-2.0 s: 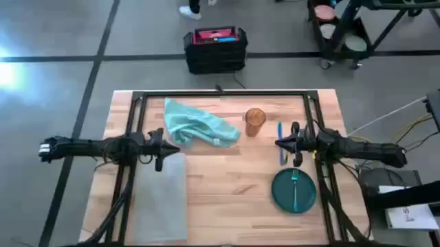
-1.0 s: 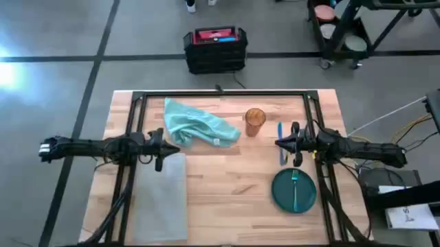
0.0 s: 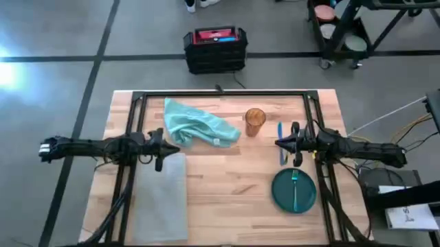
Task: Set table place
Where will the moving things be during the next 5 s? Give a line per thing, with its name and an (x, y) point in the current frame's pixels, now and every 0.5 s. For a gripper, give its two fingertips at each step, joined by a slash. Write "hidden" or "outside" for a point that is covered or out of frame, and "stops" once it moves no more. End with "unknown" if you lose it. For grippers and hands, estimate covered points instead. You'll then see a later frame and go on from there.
gray placemat: (160, 198) (160, 198) (160, 198) (160, 198) (160, 198) (160, 198) (176, 193) (191, 188) (192, 186) stops
left gripper: (180, 149)/(180, 151) (180, 145)/(180, 147) (180, 140)/(180, 142) (180, 141)/(180, 143) (184, 147)/(184, 150) (167, 199)/(162, 203) (186, 199)/(182, 202) (204, 192)/(203, 194) (188, 206)/(184, 209) (173, 202)/(170, 205) (180, 197)/(178, 200)
right gripper: (275, 141)/(275, 143) (275, 141)/(275, 143) (275, 141)/(275, 143) (275, 141)/(275, 143) (275, 141)/(275, 143) (275, 142)/(275, 144) (272, 149)/(272, 151) (264, 158)/(264, 160) (242, 168)/(243, 171) (235, 173)/(235, 177) (232, 175)/(232, 179)

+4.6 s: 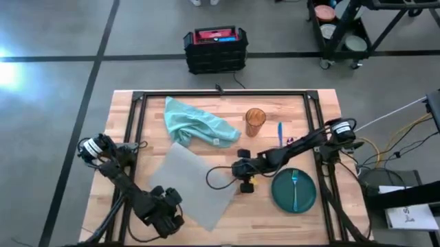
gray placemat: (192, 186) (193, 182) stops
left gripper: (170, 201)/(168, 204) (182, 196)/(180, 199) (193, 193)/(191, 196) (198, 199)/(195, 203) (203, 205)/(199, 210) (207, 211)/(202, 217) (204, 215)/(199, 221) (202, 216)/(197, 222) (200, 216)/(197, 221) (199, 219)/(196, 223) (197, 219)/(194, 223)

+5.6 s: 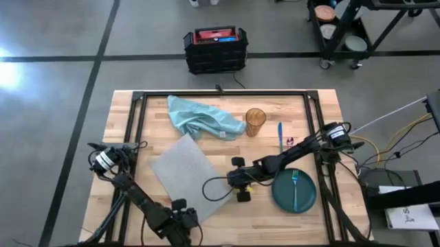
gray placemat: (192, 178) (192, 178) (192, 177) (191, 179) (188, 181) (195, 181) (200, 180) (203, 179) (206, 176) (210, 173) (211, 172)
left gripper: (195, 217)/(193, 220) (193, 214)/(192, 217) (194, 200)/(193, 203) (199, 193)/(198, 196) (204, 187)/(204, 189) (209, 182)/(208, 185) (211, 181)/(210, 184) (211, 181)/(211, 184) (211, 180)/(210, 183) (211, 180)/(210, 183) (211, 183)/(210, 187)
right gripper: (228, 180)/(229, 183) (228, 180)/(229, 183) (227, 180)/(228, 183) (226, 182)/(227, 185) (222, 188)/(223, 191) (235, 180)/(236, 186) (244, 176)/(246, 182) (239, 177)/(241, 181) (233, 174)/(234, 177) (226, 171)/(228, 173) (223, 169)/(225, 171)

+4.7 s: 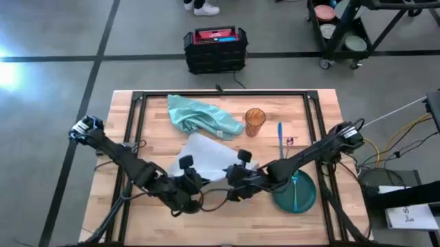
gray placemat: (211, 172) (211, 172) (211, 172) (211, 172) (211, 172) (210, 173) (209, 176) (208, 180) (207, 182) (206, 183) (207, 185)
left gripper: (210, 180)/(210, 183) (211, 185)/(209, 189) (212, 189)/(209, 196) (212, 191)/(209, 198) (212, 190)/(209, 195) (210, 193)/(208, 196) (197, 198)/(195, 201) (190, 200)/(187, 203) (188, 201)/(186, 204) (189, 202)/(187, 204) (179, 200)/(177, 202)
right gripper: (223, 169)/(225, 172) (223, 168)/(225, 170) (223, 167)/(224, 169) (223, 166)/(224, 168) (223, 166)/(224, 168) (223, 165)/(225, 167) (229, 163)/(230, 165) (235, 164)/(236, 167) (239, 167)/(240, 170) (242, 170)/(243, 173) (247, 176)/(247, 179)

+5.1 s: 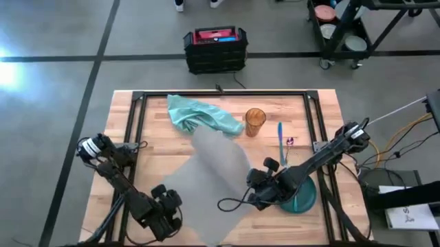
left gripper: (177, 199)/(175, 202) (177, 196)/(175, 198) (184, 200)/(194, 208) (186, 203)/(187, 206) (183, 200)/(181, 203) (178, 197)/(176, 200) (179, 198)/(178, 201) (181, 201)/(179, 204) (181, 202)/(180, 204) (181, 201)/(180, 203) (174, 192)/(173, 195)
right gripper: (247, 178)/(248, 180) (250, 178)/(250, 181) (250, 178)/(250, 181) (250, 178)/(251, 181) (251, 181)/(252, 184) (252, 185)/(253, 187) (253, 188)/(254, 194) (246, 176)/(248, 183) (241, 171)/(243, 176) (237, 174)/(238, 177) (239, 179)/(240, 182)

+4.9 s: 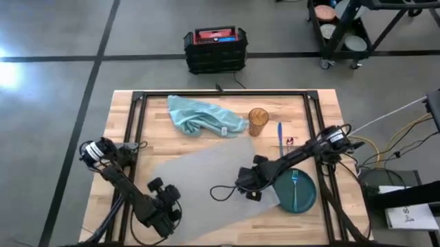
light teal cloth napkin: (203, 117) (203, 117) (203, 117) (203, 117) (203, 117) (203, 117) (203, 117) (204, 117) (208, 126) (206, 144) (198, 156)
left gripper: (175, 193)/(173, 196) (174, 189)/(173, 192) (174, 184)/(172, 187) (175, 177)/(174, 181) (173, 157)/(177, 164) (183, 139)/(185, 148) (192, 121)/(193, 132) (194, 125)/(194, 130) (194, 134)/(194, 136) (188, 152)/(188, 155) (182, 170)/(181, 173)
right gripper: (239, 178)/(240, 180) (239, 183)/(239, 186) (239, 186)/(240, 188) (240, 188)/(240, 191) (242, 178)/(243, 181) (251, 175)/(252, 177) (260, 171)/(261, 174) (260, 170)/(261, 173) (254, 170)/(255, 173) (238, 161)/(238, 167) (227, 153)/(227, 166)

